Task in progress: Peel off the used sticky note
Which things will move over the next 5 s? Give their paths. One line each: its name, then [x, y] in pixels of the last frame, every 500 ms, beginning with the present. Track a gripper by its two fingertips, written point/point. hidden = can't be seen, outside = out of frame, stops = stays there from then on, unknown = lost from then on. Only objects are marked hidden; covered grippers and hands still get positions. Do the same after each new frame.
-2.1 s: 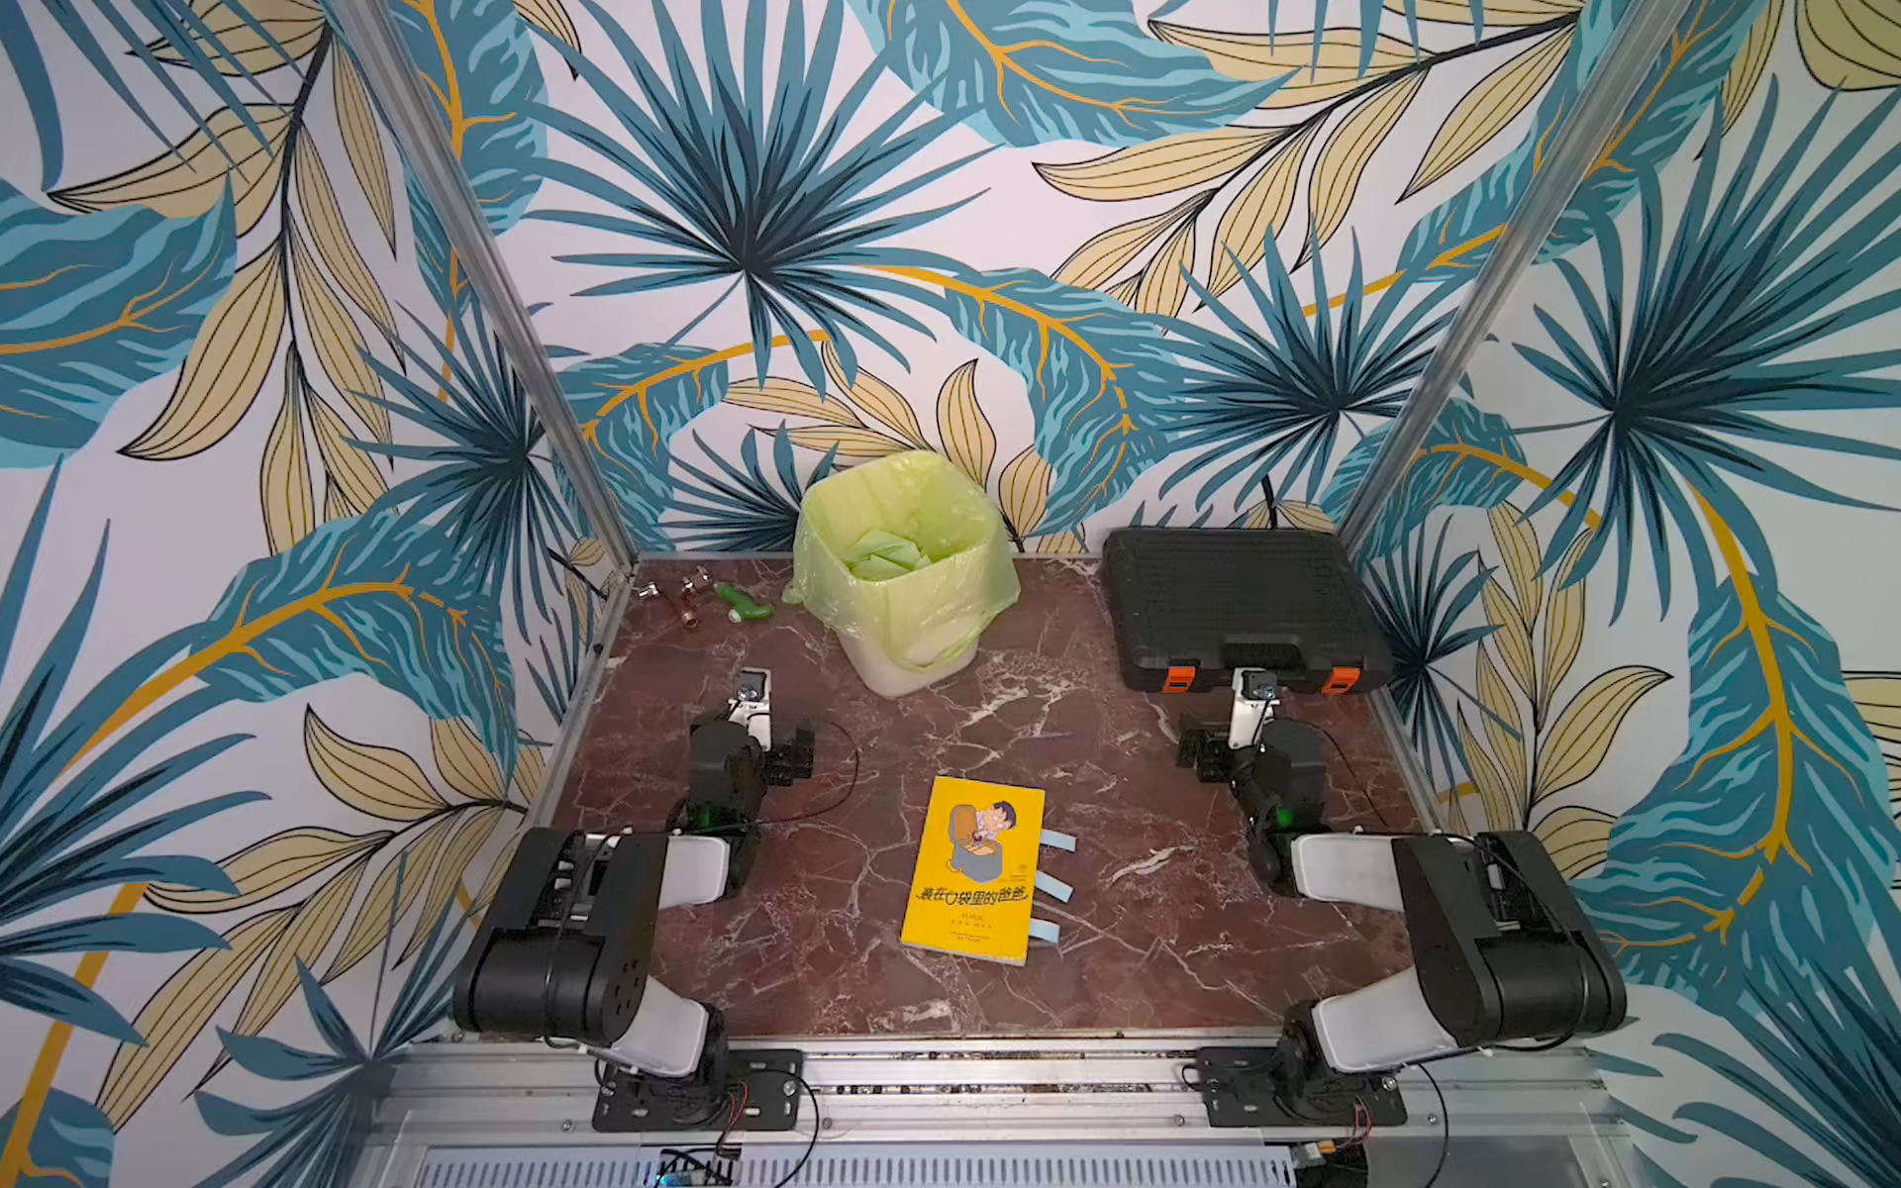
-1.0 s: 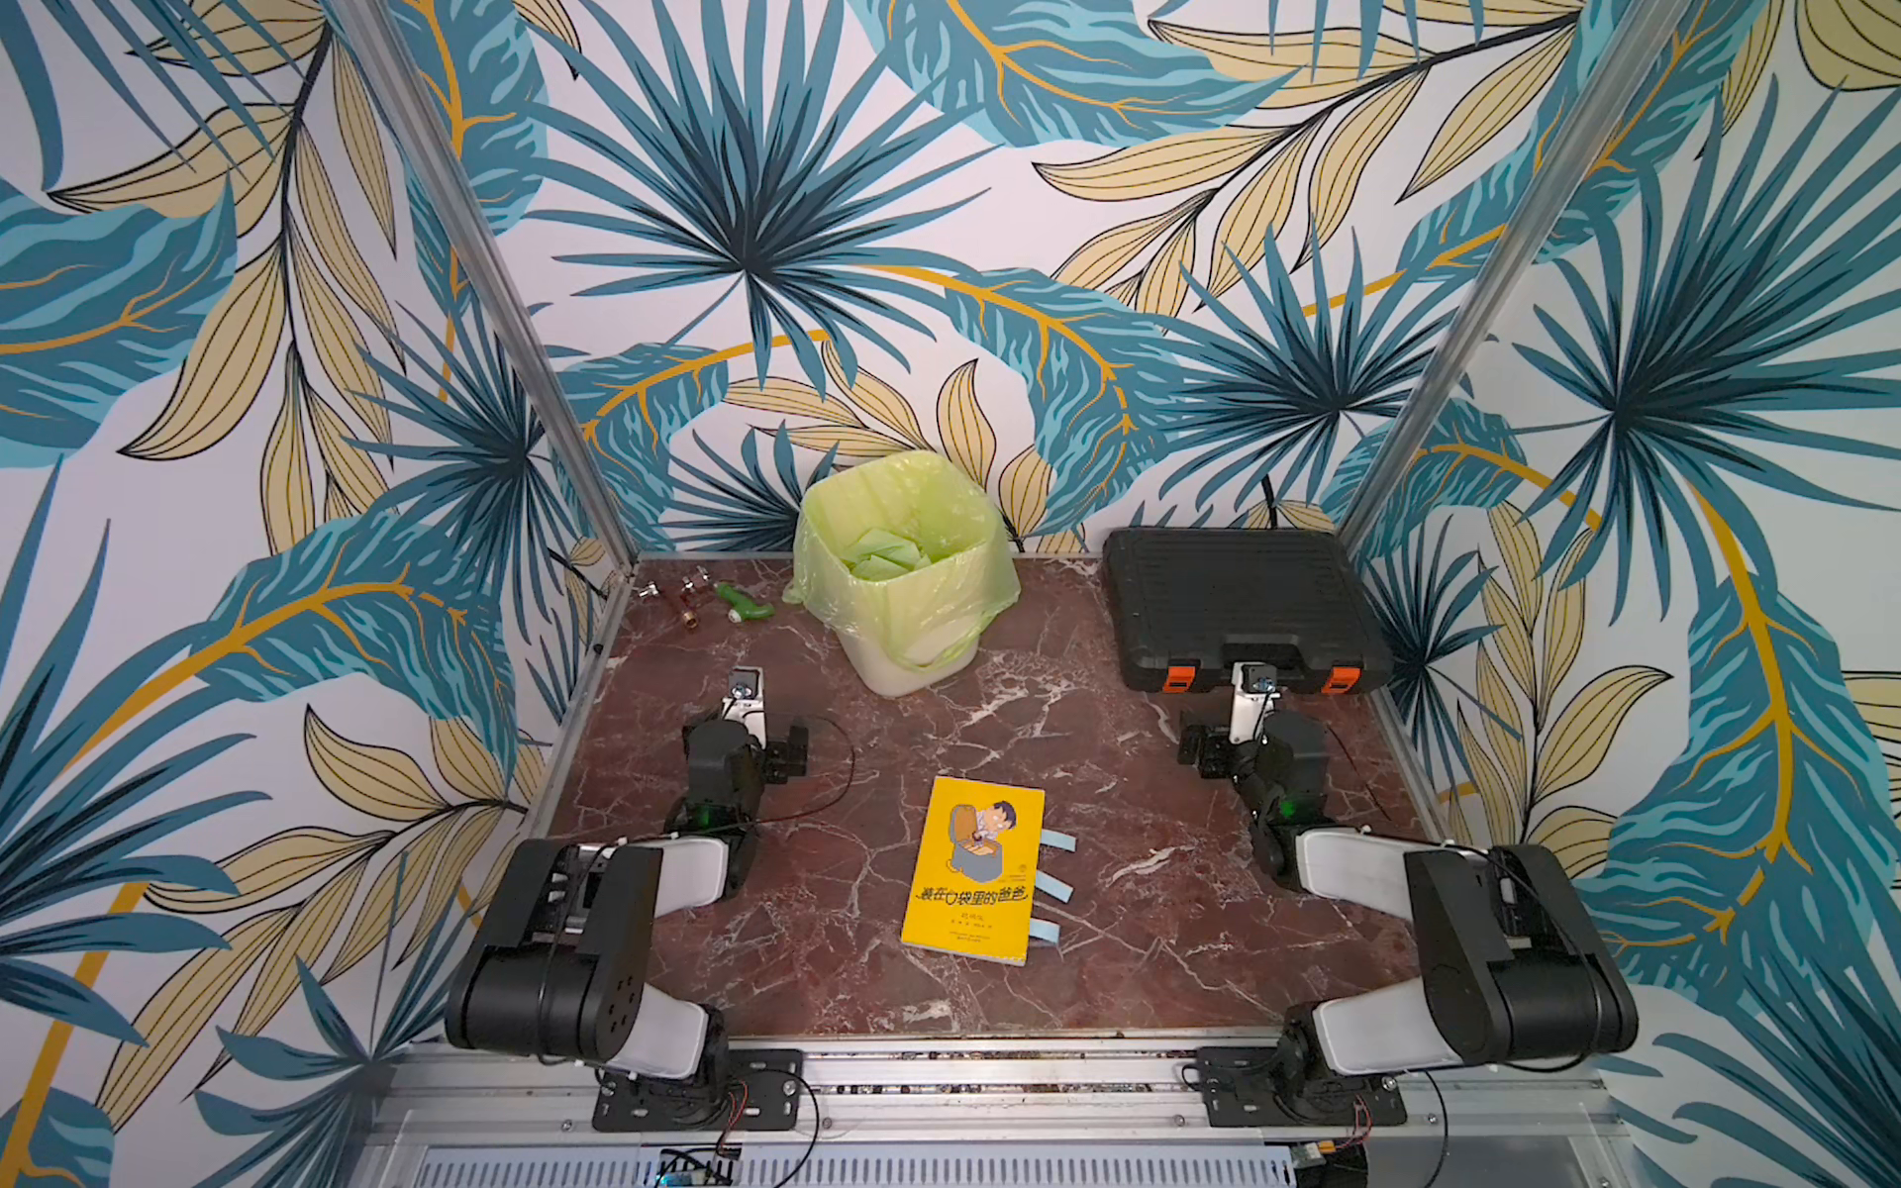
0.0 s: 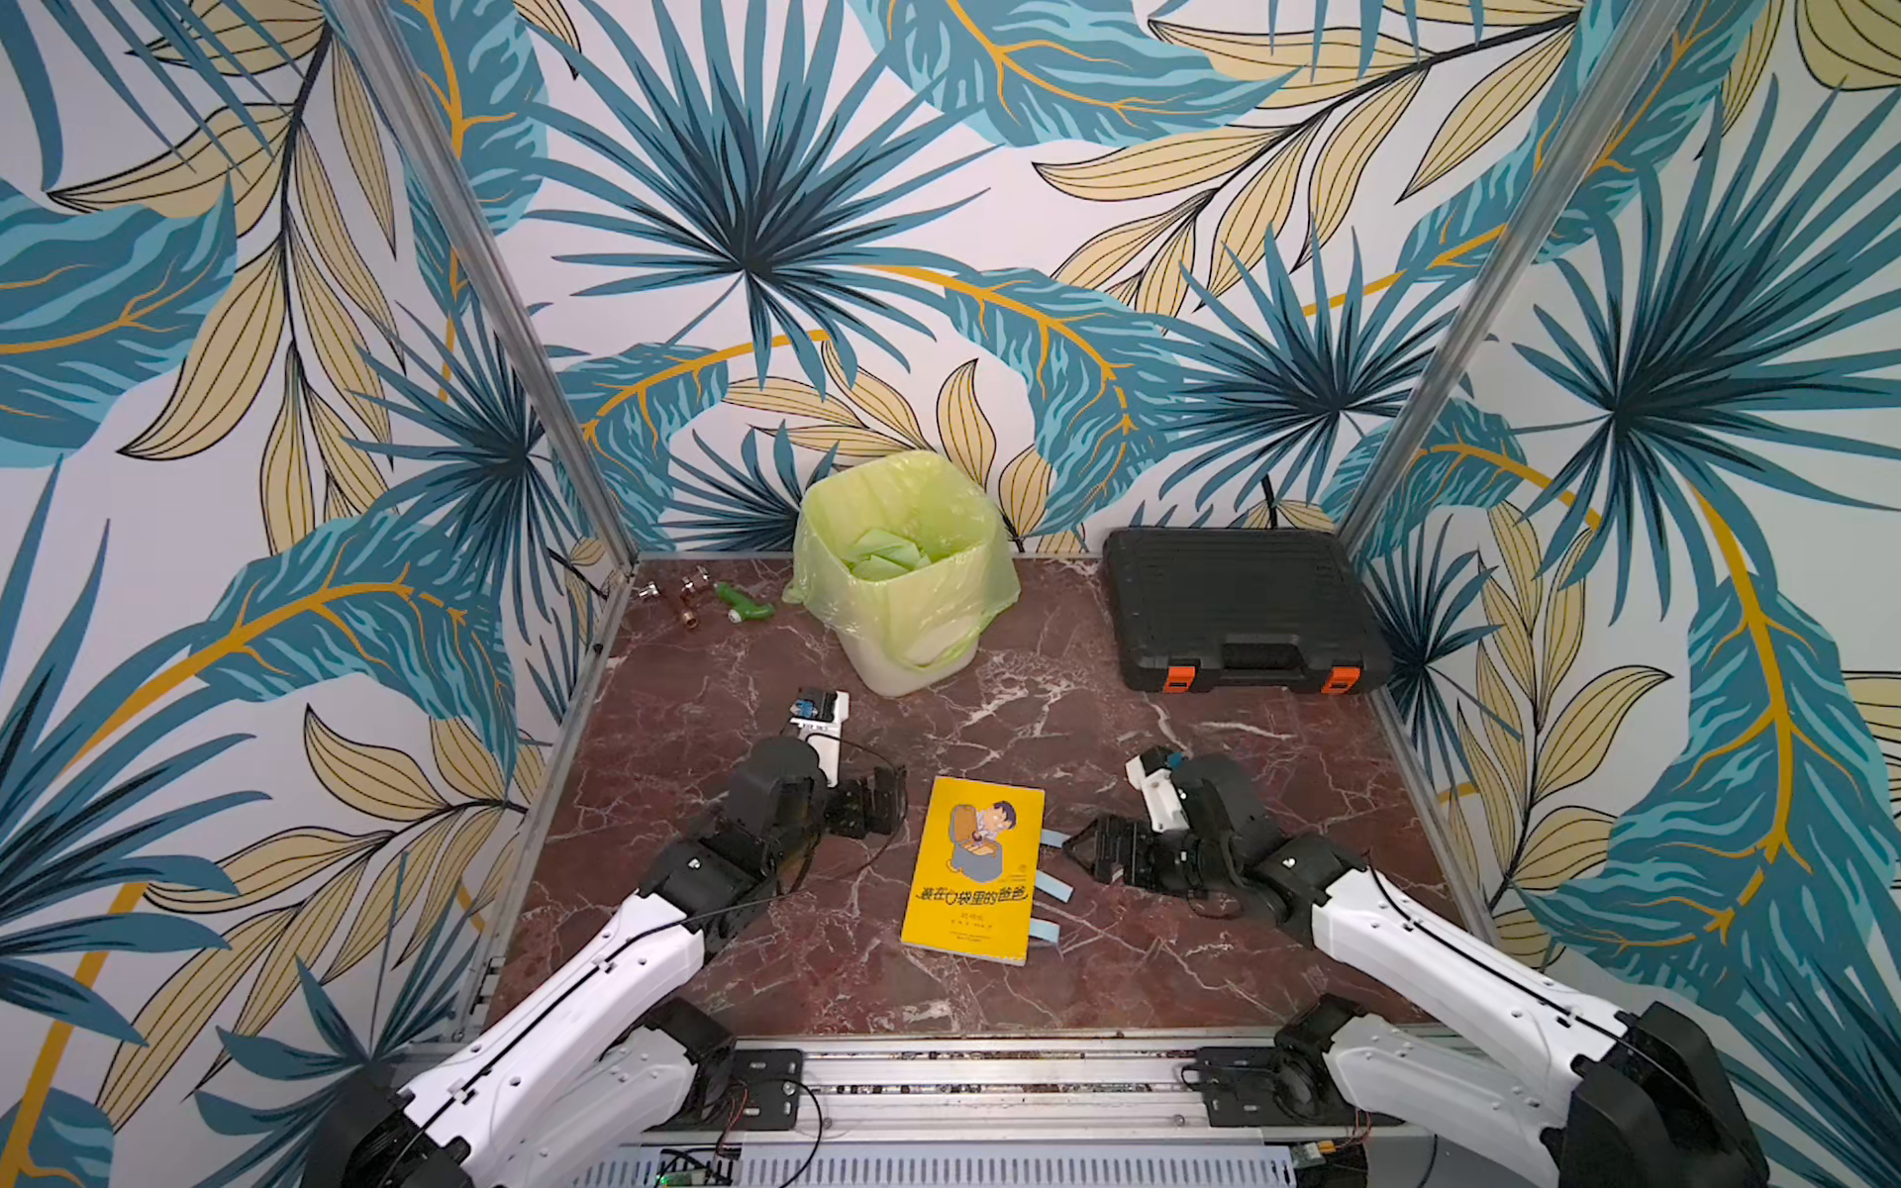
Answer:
yellow paperback book: [974, 870] [974, 870] [974, 870] [974, 870] [974, 870] [970, 866] [964, 860] [946, 853] [919, 845] stops
left gripper: [900, 772]/[894, 826] [921, 808]/[906, 861] [921, 813]/[906, 866] [918, 814]/[906, 867] [918, 815]/[907, 870] [933, 826]/[911, 873] [931, 852]/[905, 899] [895, 856]/[876, 905] [846, 858]/[837, 908] [816, 870]/[813, 917] [826, 860]/[820, 906]
right gripper: [1066, 841]/[1090, 873] [1046, 894]/[1075, 918] [1028, 899]/[1053, 920] [1025, 912]/[1043, 927] [1027, 912]/[1041, 924] [1013, 889]/[1027, 904] [964, 842]/[975, 854] [891, 827]/[900, 838] [834, 831]/[843, 840] [823, 839]/[832, 848] [837, 831]/[846, 840]

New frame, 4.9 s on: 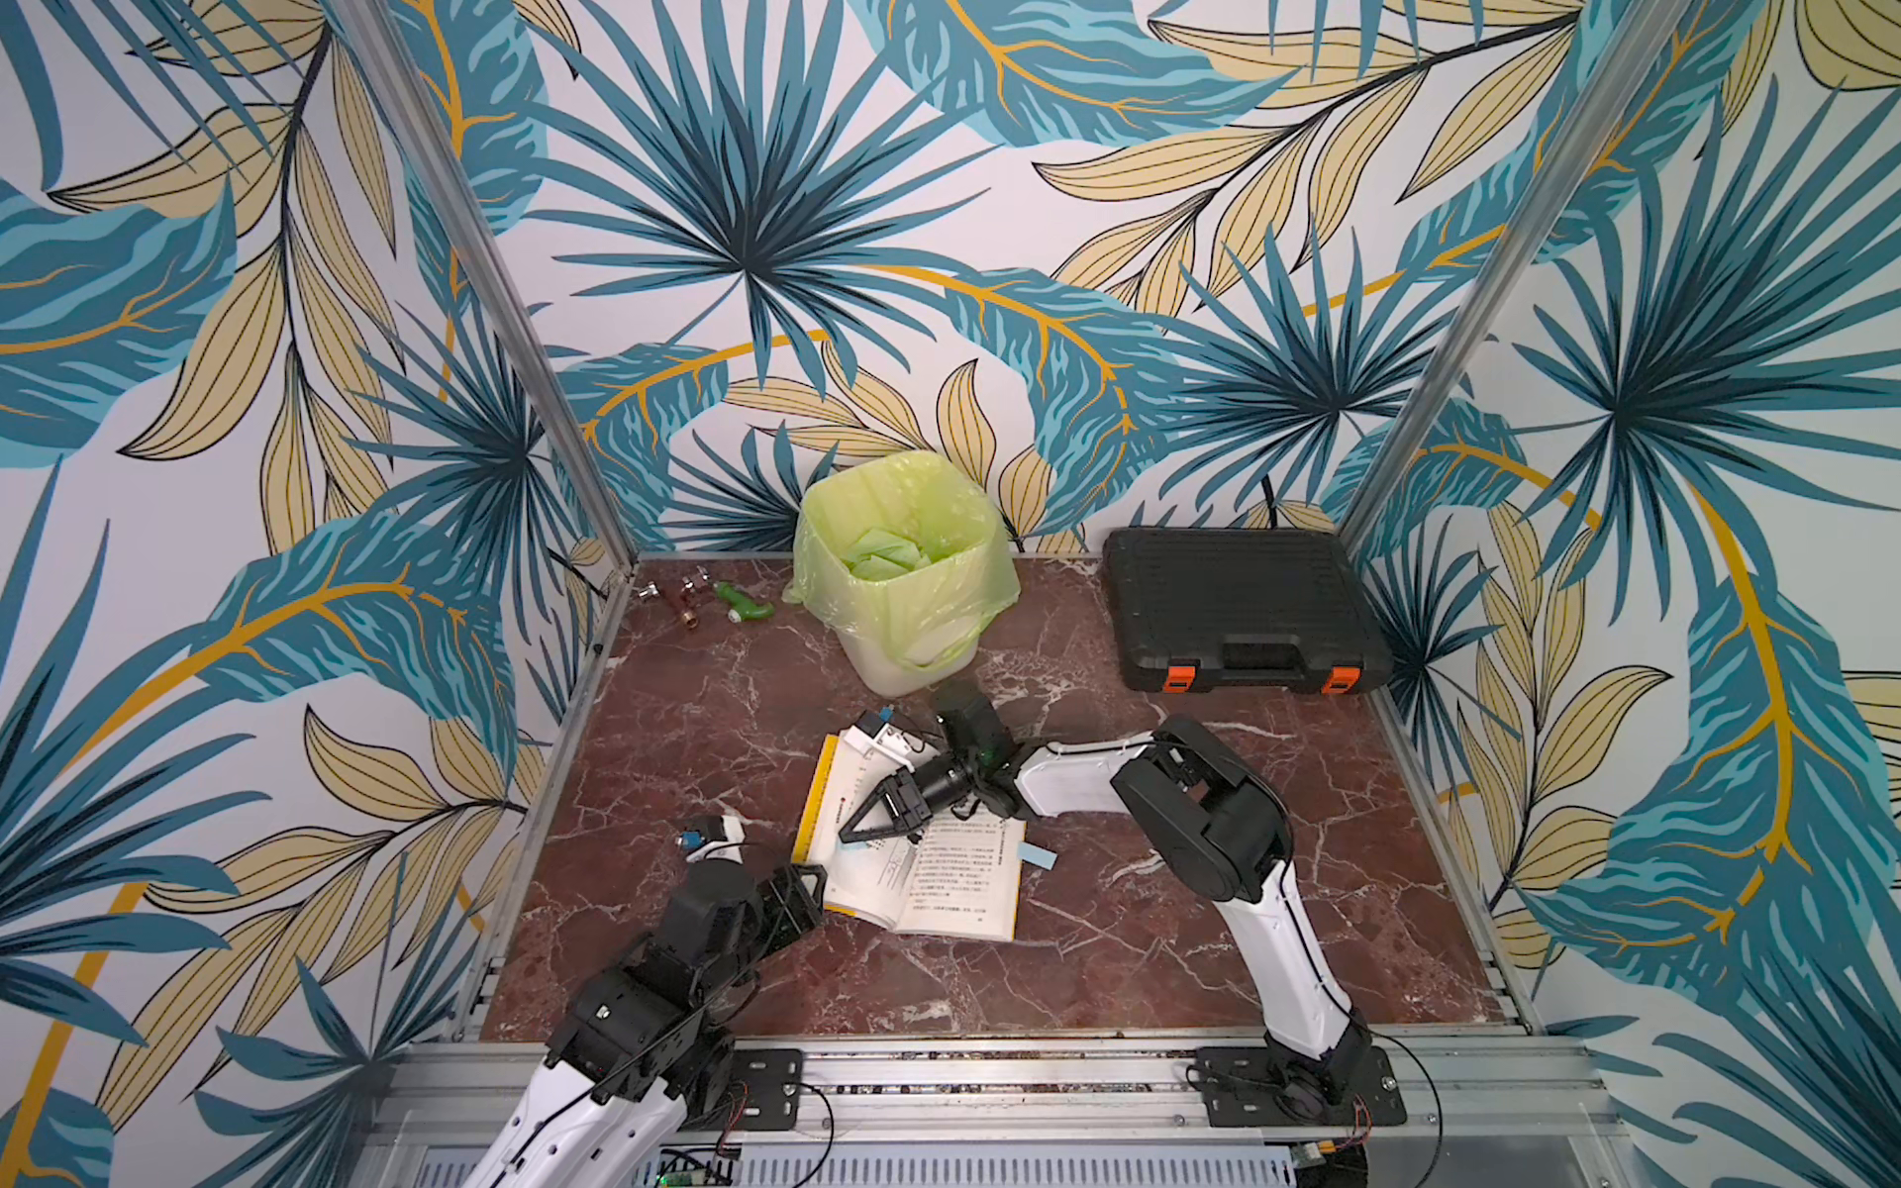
left gripper: [823, 867]/[820, 912] [838, 829]/[823, 882] [850, 829]/[838, 876] [841, 838]/[835, 882] [838, 842]/[832, 886] [836, 847]/[830, 890] [837, 852]/[831, 891] [841, 855]/[835, 891] [854, 848]/[850, 883] stops
right gripper: [838, 832]/[847, 841] [835, 829]/[843, 838] [835, 829]/[843, 838] [835, 829]/[843, 838] [837, 830]/[846, 839] [840, 831]/[849, 840] [844, 829]/[853, 838] [850, 826]/[858, 835] [852, 825]/[861, 835] [864, 822]/[873, 834] [876, 820]/[885, 832]

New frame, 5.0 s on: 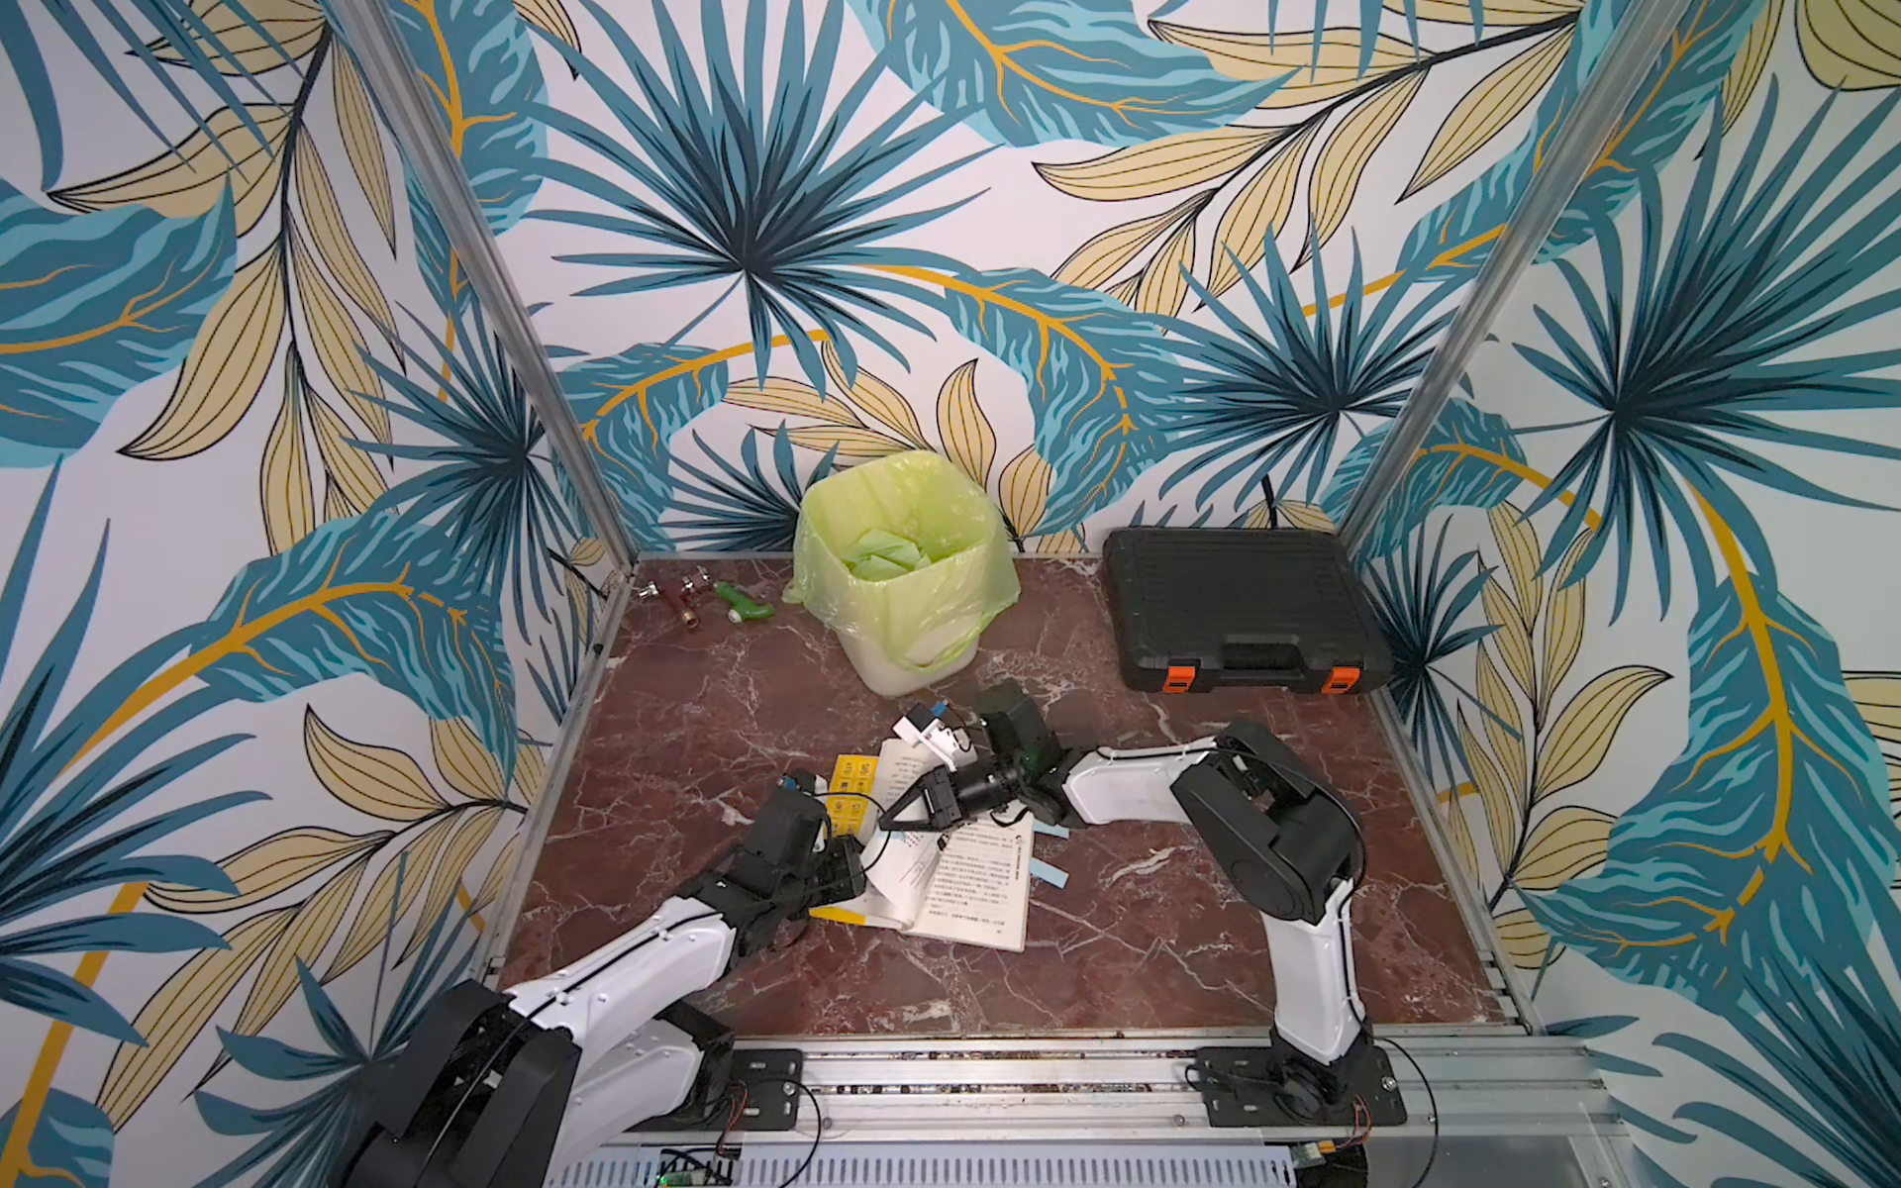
left gripper: [864, 855]/[861, 885] [879, 852]/[876, 879] [879, 852]/[876, 879] [875, 850]/[872, 879] [875, 842]/[868, 877] [909, 829]/[894, 873] [933, 814]/[906, 867] [942, 855]/[918, 903] [940, 876]/[921, 916] [945, 888]/[930, 924] [953, 883]/[937, 918]
right gripper: [876, 820]/[885, 832] [945, 841]/[965, 852] [1028, 855]/[1054, 879] [970, 841]/[995, 862] [926, 833]/[950, 854] [915, 829]/[939, 849] [915, 826]/[939, 849] [918, 823]/[942, 846] [931, 813]/[955, 839] [956, 808]/[982, 833] [988, 850]/[1024, 883]

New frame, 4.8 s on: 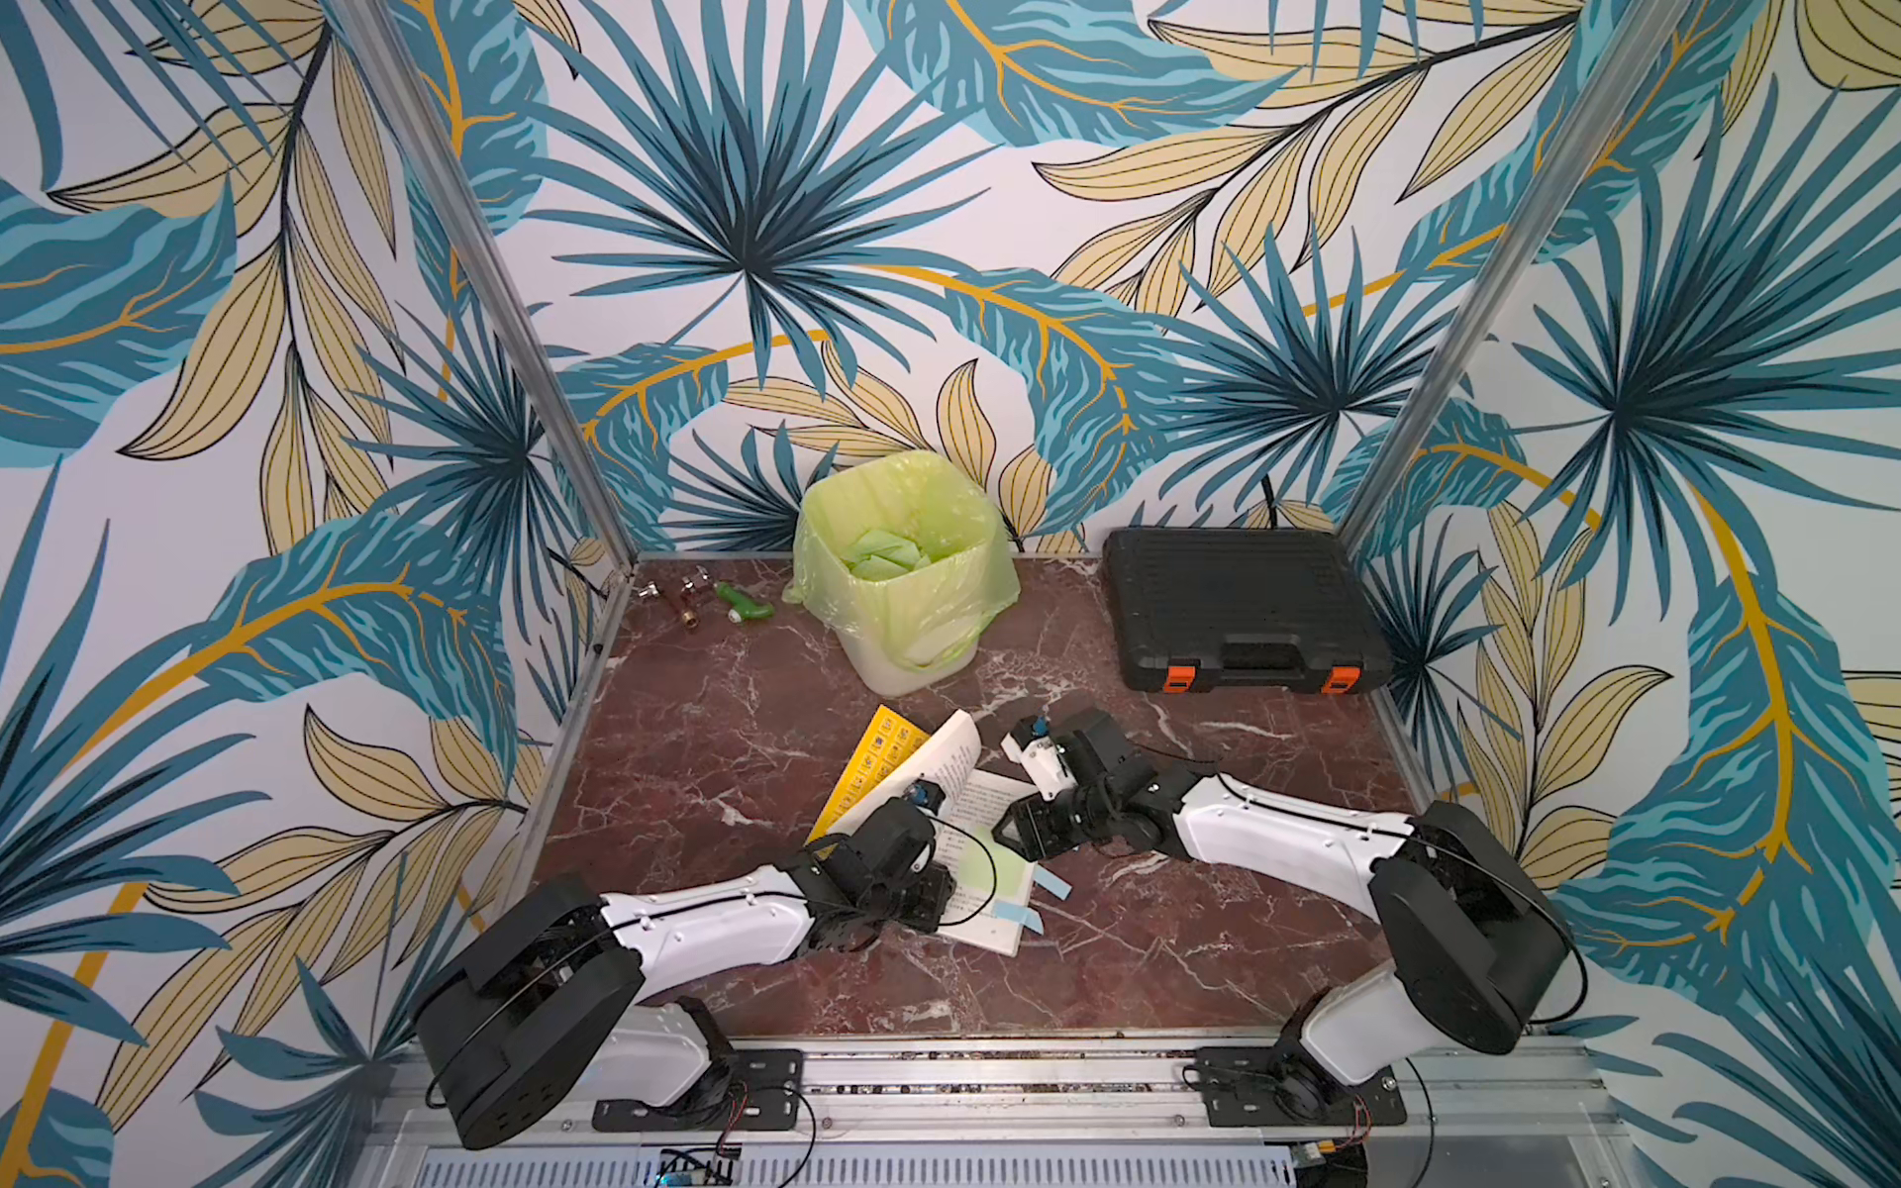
green square sticky note: [992, 861] [989, 861] [974, 858] [974, 856] [978, 854] [981, 852] [982, 844] [992, 824] [1009, 801] [1014, 690] [966, 509]
right gripper: [995, 829]/[1025, 858] [977, 882]/[1022, 921] [968, 885]/[1010, 924] [968, 876]/[1002, 916] [979, 868]/[1010, 909] [990, 873]/[1022, 912] [985, 877]/[1013, 913] [991, 857]/[1015, 892] [1005, 828]/[1024, 862] [1019, 700]/[1033, 733] [982, 527]/[1002, 566]

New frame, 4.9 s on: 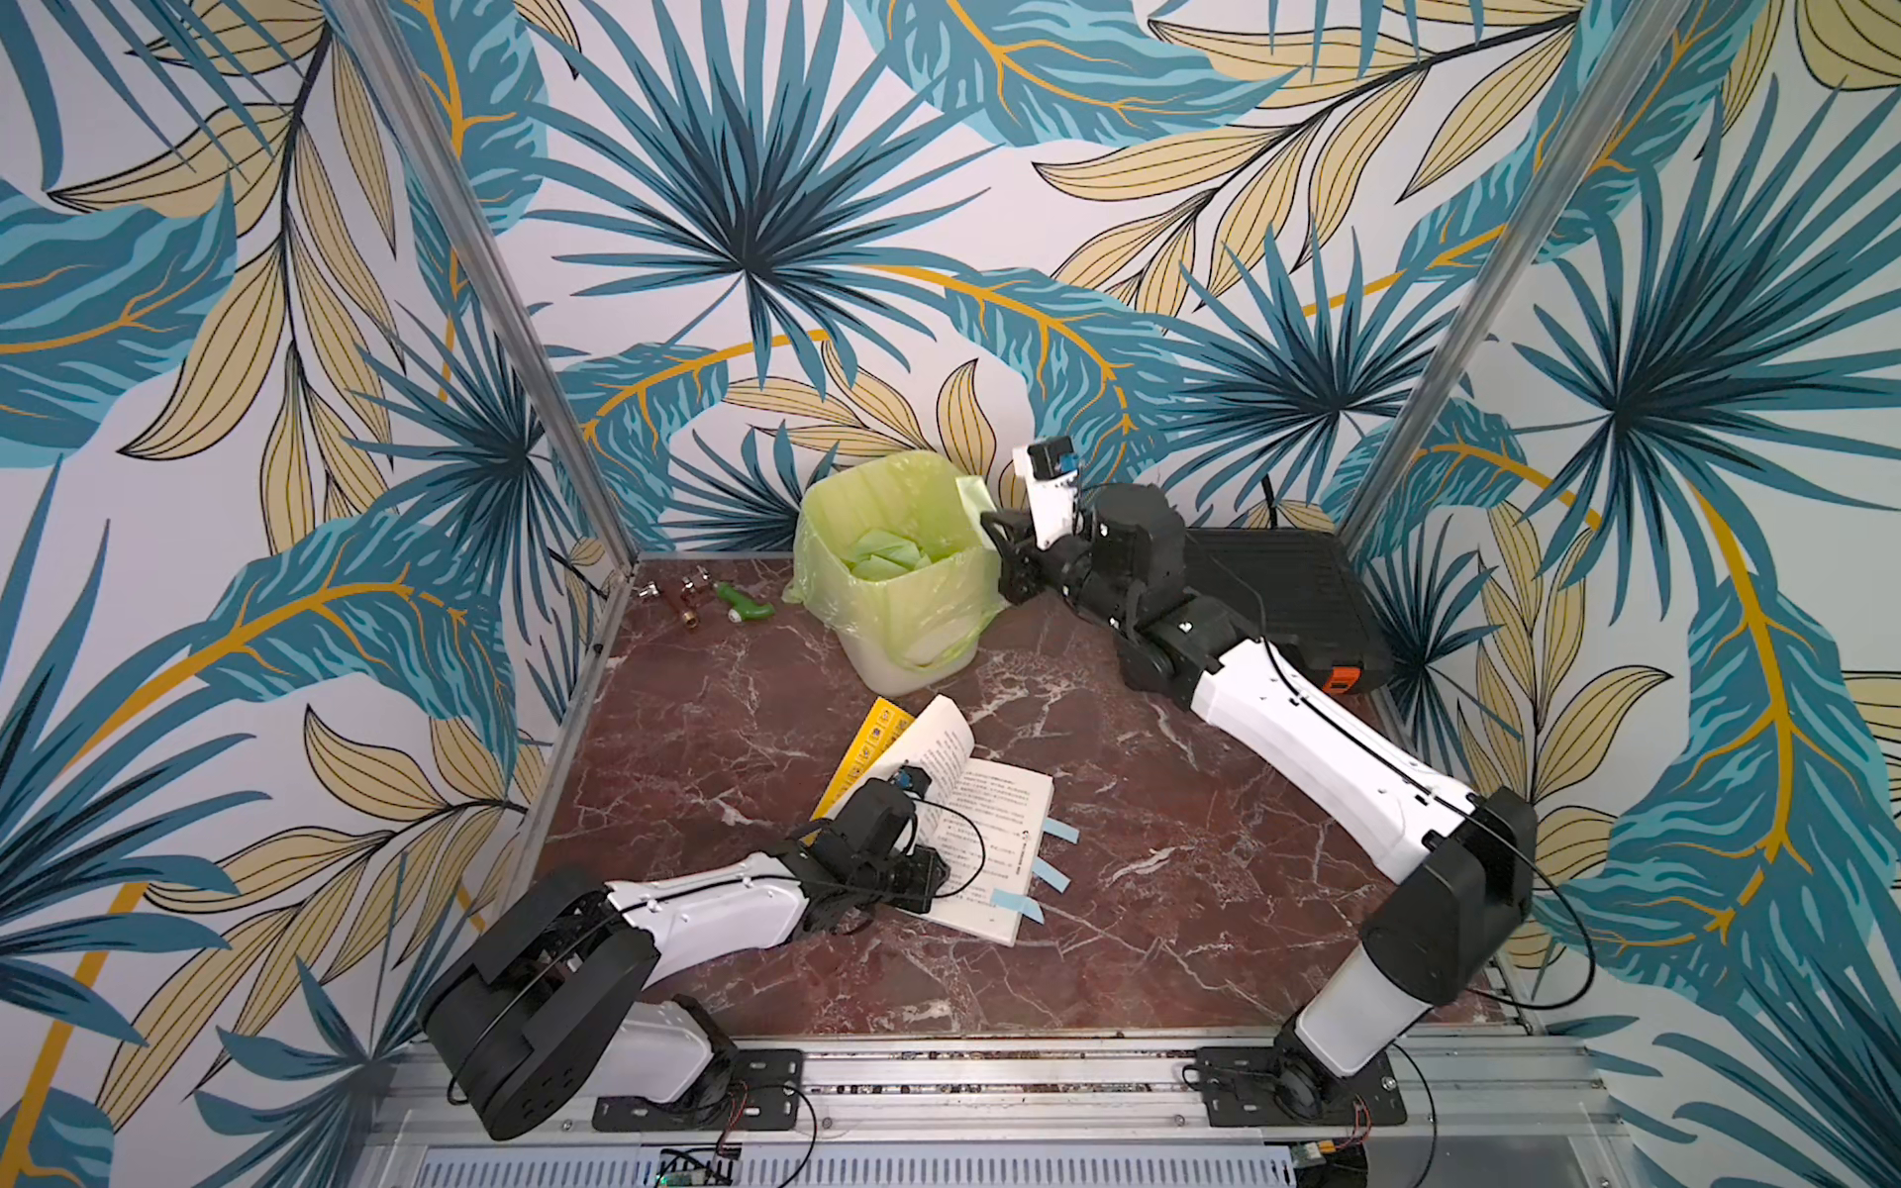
green square sticky note: [974, 505] [934, 527] [894, 549] stops
light blue sticky tab: [1019, 903] [1014, 906] [1010, 909] [1010, 909] [1010, 909] [1009, 908] [1006, 904] [1003, 907] [1006, 899] [1010, 705] [950, 508]
right gripper: [983, 520]/[1001, 558] [977, 557]/[1004, 597] [971, 594]/[1007, 636] [1002, 778]/[1035, 808] [1004, 879]/[1035, 898] [996, 903]/[1025, 917] [1001, 910]/[1022, 921] [1006, 912]/[1021, 920] [1009, 902]/[1022, 909] [1015, 718]/[1030, 733] [945, 522]/[963, 545]

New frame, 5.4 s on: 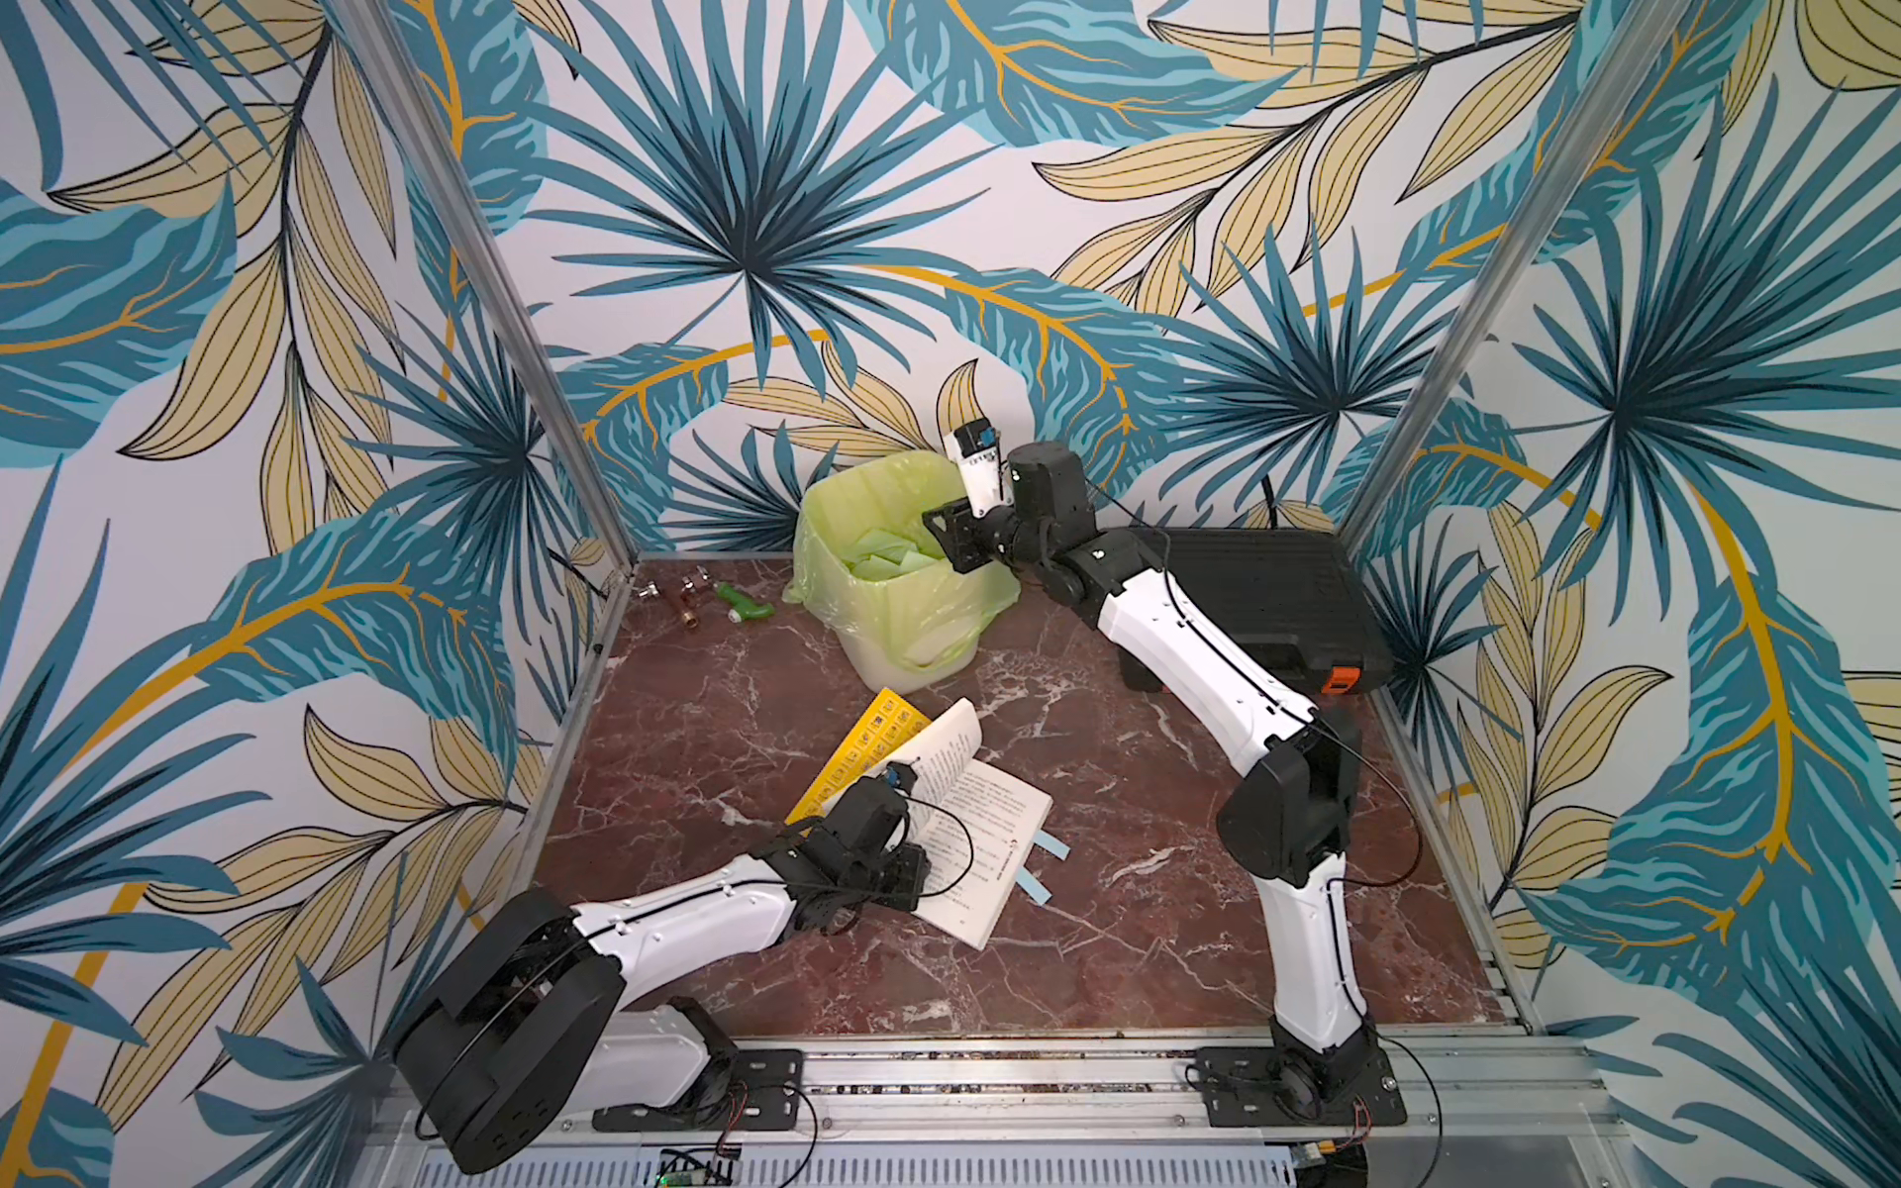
yellow paperback book: [921, 817] [916, 814] [908, 800] [896, 794] [894, 805] [897, 814] [903, 814] [901, 801] [898, 789] stops
left gripper: [924, 870]/[912, 903] [911, 868]/[902, 900] [888, 855]/[881, 888] [870, 852]/[867, 885] [867, 852]/[864, 885] [864, 849]/[861, 882] [879, 829]/[867, 876] [897, 811]/[880, 859] [914, 794]/[892, 841] [917, 789]/[894, 830] [906, 784]/[885, 823]
right gripper: [921, 517]/[954, 564] [978, 628]/[1015, 668] [1011, 767]/[1044, 798] [985, 834]/[1015, 857] [956, 861]/[986, 888] [936, 849]/[965, 888] [921, 811]/[947, 855] [915, 785]/[941, 821] [908, 759]/[935, 786] stops

